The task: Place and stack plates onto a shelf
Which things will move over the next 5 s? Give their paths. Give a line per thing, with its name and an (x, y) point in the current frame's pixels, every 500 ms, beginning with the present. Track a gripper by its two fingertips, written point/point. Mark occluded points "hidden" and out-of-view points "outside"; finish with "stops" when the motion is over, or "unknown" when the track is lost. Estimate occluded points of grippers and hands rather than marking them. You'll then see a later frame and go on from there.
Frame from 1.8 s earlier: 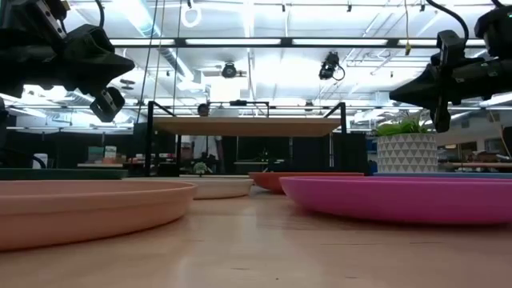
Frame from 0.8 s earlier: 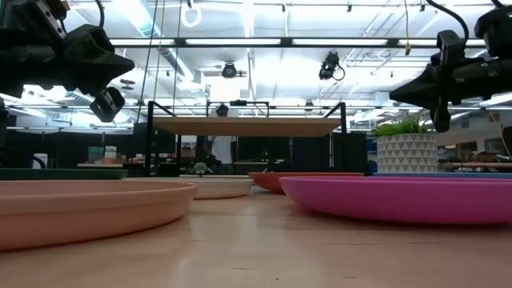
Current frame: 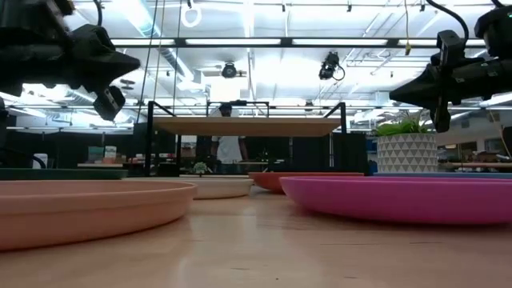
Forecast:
robot's left gripper: (143, 66)/(143, 66) (156, 89)/(156, 89) (154, 56)/(154, 56) (150, 35)/(150, 35) outside (157, 4)/outside (157, 11)/outside (157, 4)/outside (157, 6)/outside (156, 9)/outside (156, 9)/outside
robot's right gripper: (389, 96)/(389, 97) (389, 96)/(389, 97) (389, 96)/(389, 97) (389, 60)/(388, 62) (383, 49)/(383, 49) (388, 93)/(388, 93) (418, 139)/(421, 143) (420, 163)/(425, 168) (413, 141)/(413, 149) (471, 138)/(452, 145) (510, 188)/(482, 185)

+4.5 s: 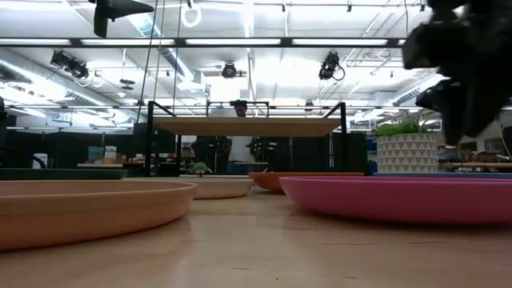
blue plate: (450, 185) (448, 185) (446, 182) (438, 99) (355, 61) (306, 87) (287, 109) stops
robot's left gripper: (156, 9)/outside (156, 9)/outside (156, 9)/outside (156, 9)/outside (158, 9)/outside (152, 5)/outside (149, 2)/outside (136, 31)/(139, 16) (110, 50)/(108, 32) (136, 116)/(126, 109) (76, 159)/(79, 157)
robot's right gripper: (471, 138)/(452, 145) (510, 188)/(482, 185) (490, 196)/(485, 195) (471, 82)/(469, 83) (368, 47)/(367, 47) (297, 79)/(297, 78) (306, 114)/(305, 113) (316, 77)/(315, 76) (336, 39)/(338, 42) (334, 35)/(336, 41) (335, 34)/(337, 40)

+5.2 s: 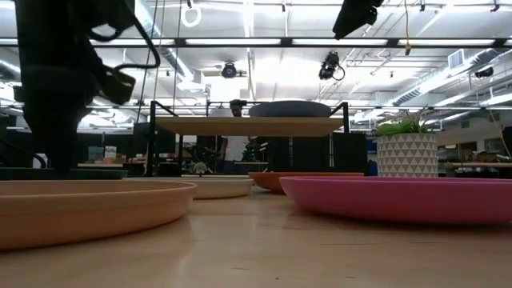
dark green plate: (53, 181) (57, 181) (55, 120) (184, 37) (261, 45) (293, 64) (292, 88) (290, 102) (289, 106) stops
robot's left gripper: (62, 173)/(65, 174) (48, 184)/(50, 186) (62, 88)/(62, 88) outside (268, 16)/(268, 16) (289, 63)/(290, 63) (285, 75)/(284, 75) (255, 55)/(255, 48) outside outside (30, 181)/(39, 174)
robot's right gripper: (334, 33)/(336, 40) (333, 33)/(335, 39) (331, 32)/(334, 38) (328, 30)/(331, 36) (350, 19)/(356, 26) (360, 12)/(366, 19) (358, 18)/(364, 23) (358, 18)/(364, 23) (358, 18)/(363, 23) (354, 15)/(359, 19) (354, 14)/(358, 19)

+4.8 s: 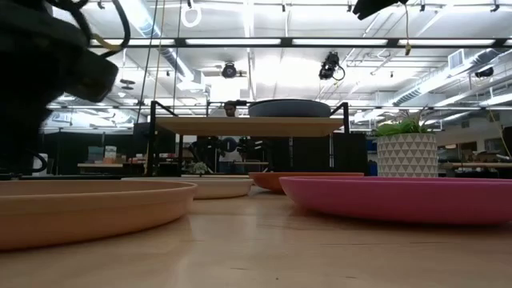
peach plate: (74, 212) (77, 213) (88, 174) (138, 21) (205, 52) (206, 74) (207, 96) (207, 111) stops
robot's left gripper: (16, 173)/(24, 165) (25, 198)/(34, 193) (37, 185)/(37, 184) (133, 51)/(134, 50) (184, 73)/(184, 73) (194, 98)/(194, 98) (193, 102)/(193, 102) (198, 106)/(201, 106) (216, 59)/(216, 54) (150, 15)/outside outside

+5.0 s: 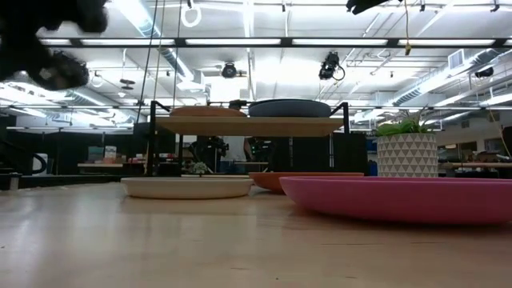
pale green plate: hidden hidden hidden hidden hidden (59, 10) (140, 13) (188, 45) (202, 93) (211, 108) (209, 109)
robot's left gripper: outside outside outside outside outside (84, 31)/(84, 31) (165, 36)/(165, 36) (186, 67)/(186, 67) (185, 93)/(185, 93) (192, 114)/(192, 114) (190, 115)/(193, 114)

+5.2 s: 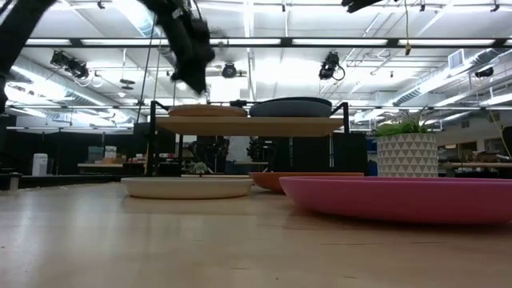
cream plate: (187, 187) (187, 187) (187, 187) (187, 187) (187, 175) (188, 114) (204, 34) (218, 23) (217, 66) (215, 85) (213, 94)
robot's left gripper: (203, 93)/(208, 90) (228, 31)/(225, 21) (195, 101)/(189, 91) (163, 166)/(151, 162) (146, 191)/(141, 191) (143, 131)/(142, 131) outside outside (214, 42)/(214, 42) (207, 73)/(207, 73) (200, 89)/(200, 89)
robot's right gripper: (342, 6)/(348, 12) (325, 39)/(327, 46) (320, 54)/(319, 61) (317, 53)/(318, 60) (316, 51)/(318, 59) (315, 51)/(317, 59) (316, 53)/(318, 60) (321, 43)/(323, 49) (321, 40)/(323, 46) stops

